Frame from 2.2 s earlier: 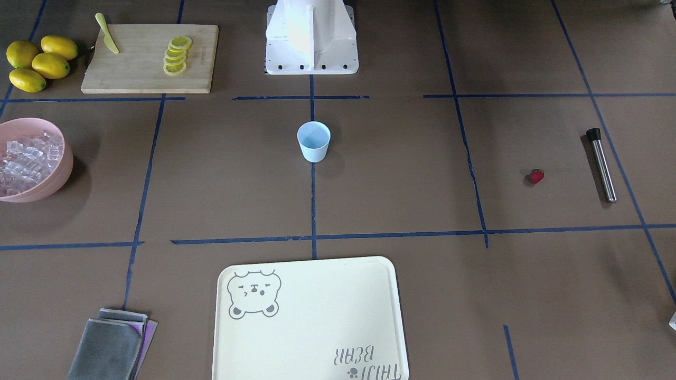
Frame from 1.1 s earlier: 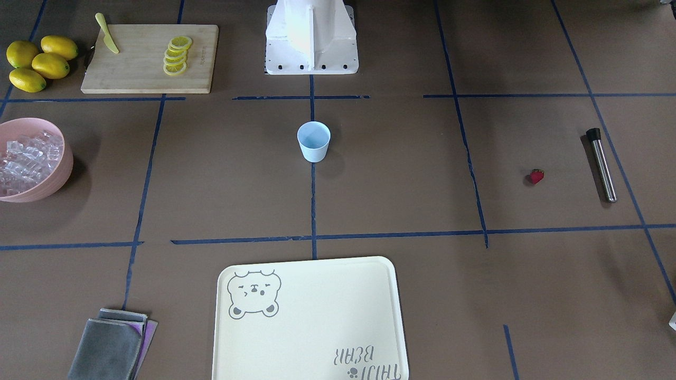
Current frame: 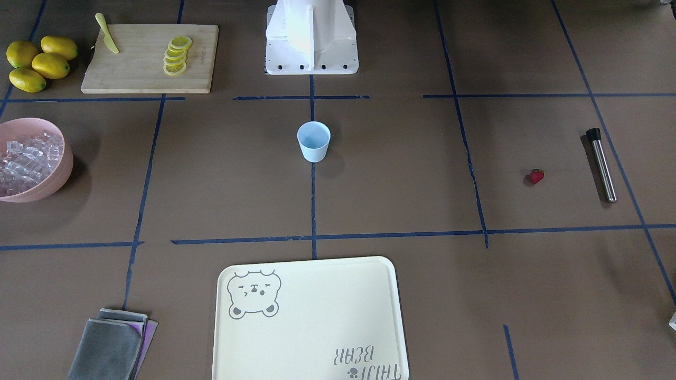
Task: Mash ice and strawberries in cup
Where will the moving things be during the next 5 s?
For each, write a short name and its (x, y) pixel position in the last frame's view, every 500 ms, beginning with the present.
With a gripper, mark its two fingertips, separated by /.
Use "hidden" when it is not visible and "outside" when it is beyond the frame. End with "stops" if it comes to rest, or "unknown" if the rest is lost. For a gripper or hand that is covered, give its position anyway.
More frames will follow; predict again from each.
robot's right gripper: outside outside outside (7, 133)/outside (19, 134)/outside (23, 136)/outside (25, 139)/outside stops

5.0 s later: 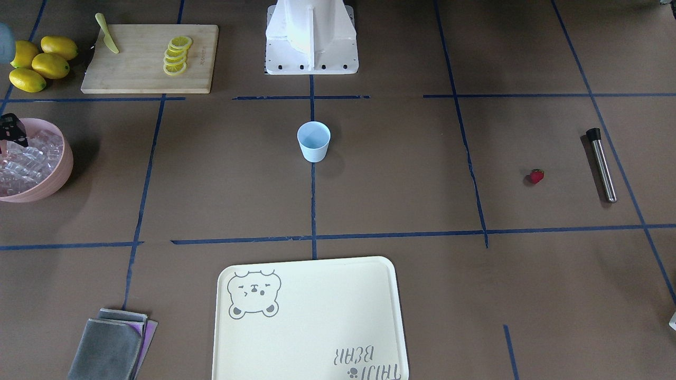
clear ice cube: (4, 151) (5, 150) (7, 149) (3, 141) hidden hidden (133, 142) (243, 126) (291, 123) (307, 126) (308, 130)
robot's right gripper: (25, 143)/(1, 150) (25, 144)/(4, 150) (21, 146)/(11, 149) (14, 138)/(3, 141) outside (23, 146)/(10, 149) (164, 139)/(153, 141) (261, 122)/(251, 123) (305, 119)/(295, 120) (311, 125)/(301, 125) (317, 127)/(308, 127)

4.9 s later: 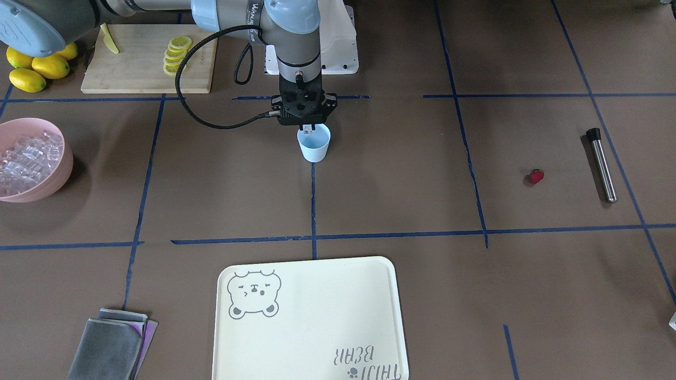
clear ice cube: (307, 129) (309, 135) (311, 142) (313, 148) stops
robot's right gripper: (316, 126)/(307, 127) (318, 127)/(309, 128) (324, 129)/(306, 130) (335, 126)/(298, 129) (331, 121)/(291, 124) (253, 121)/(208, 122) (146, 124)/(96, 124) (64, 124)/(17, 123) (50, 135)/(5, 134) (41, 148)/outside (45, 153)/(6, 151)

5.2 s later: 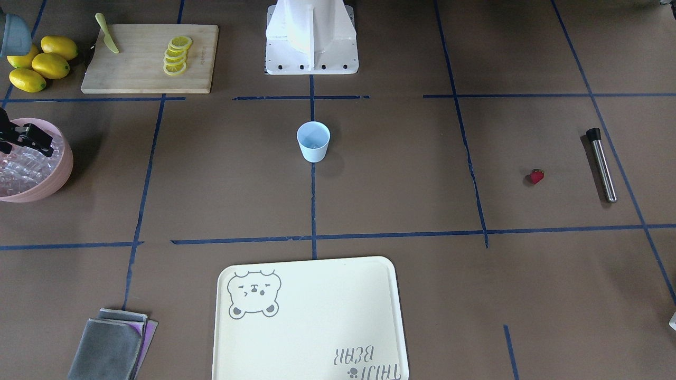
clear ice cube: (31, 154) (31, 154) (31, 154) (31, 154) (31, 154) (28, 150) (22, 142) (114, 137) hidden hidden hidden
robot's right gripper: (50, 153)/(12, 151) (55, 152)/(20, 150) (51, 152)/(21, 150) (47, 154)/(19, 151) (45, 154)/(21, 152) (37, 156)/(26, 155) (30, 141)/(19, 140) (120, 139)/(108, 140) (243, 133)/(232, 133) (303, 135)/(292, 135) (313, 132)/(303, 132)

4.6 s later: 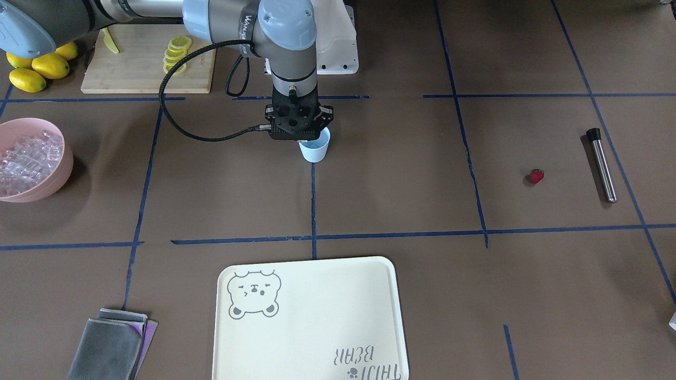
robot's right gripper: (306, 136)/(296, 136) (315, 130)/(305, 130) (320, 127)/(311, 127) (323, 131)/(307, 131) (334, 128)/(297, 128) (312, 133)/(271, 134) (216, 143)/(170, 143) (119, 152)/(71, 152) (48, 151)/outside (32, 157)/outside (27, 166)/outside

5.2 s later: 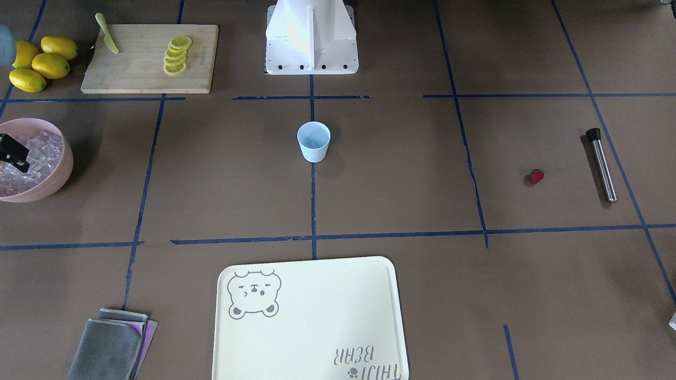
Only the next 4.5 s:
robot's right gripper: (26, 169)/outside (28, 172)/outside (34, 170)/outside (33, 169)/outside (31, 170)/outside (32, 170)/outside (35, 168)/(3, 168) stops

